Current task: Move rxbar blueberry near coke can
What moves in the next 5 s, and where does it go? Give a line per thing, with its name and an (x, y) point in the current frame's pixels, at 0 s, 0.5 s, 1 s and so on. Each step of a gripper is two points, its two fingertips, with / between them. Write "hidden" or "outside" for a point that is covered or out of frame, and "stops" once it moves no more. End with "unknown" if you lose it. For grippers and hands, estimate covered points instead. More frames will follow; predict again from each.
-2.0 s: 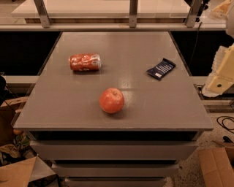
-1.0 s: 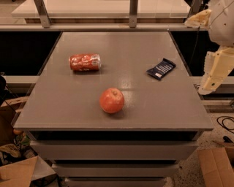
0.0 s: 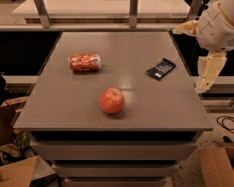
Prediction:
dark blue rxbar: (161, 69) (161, 69) (161, 69) (161, 69) (161, 69) (161, 69) (161, 69) (161, 69) (161, 69) (162, 70) (164, 73)
robot gripper: (173, 32)/(198, 92) (165, 31)/(196, 87) (150, 30)/(189, 78) (144, 35)/(184, 76) (137, 41)/(180, 73) (141, 46)/(180, 76) (145, 50)/(180, 78) (148, 53)/(179, 81) (150, 58)/(178, 82) (155, 62)/(177, 81) (161, 64)/(173, 76)

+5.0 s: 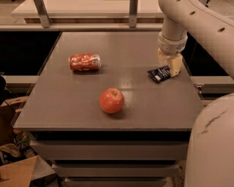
dark blue rxbar: (164, 73) (161, 70) (156, 64) (148, 53) (143, 49) (135, 51) (126, 54) (119, 55) (115, 56) (113, 56) (109, 54)
robot gripper: (161, 64)/(173, 76) (159, 62)/(170, 73) (154, 56)/(165, 67) (147, 45)/(158, 56) (141, 41)/(153, 52) (133, 43)/(145, 54) (123, 45)/(136, 56) (116, 47)/(129, 57) (112, 48)/(125, 57) (109, 49)/(123, 58) (105, 47)/(118, 56)

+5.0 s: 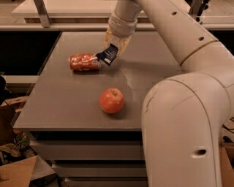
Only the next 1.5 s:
dark blue rxbar: (109, 54) (109, 61) (110, 65) (110, 65)
robot gripper: (105, 47)/(118, 56) (99, 41)/(121, 58) (93, 35)/(129, 60) (92, 33)/(133, 60)

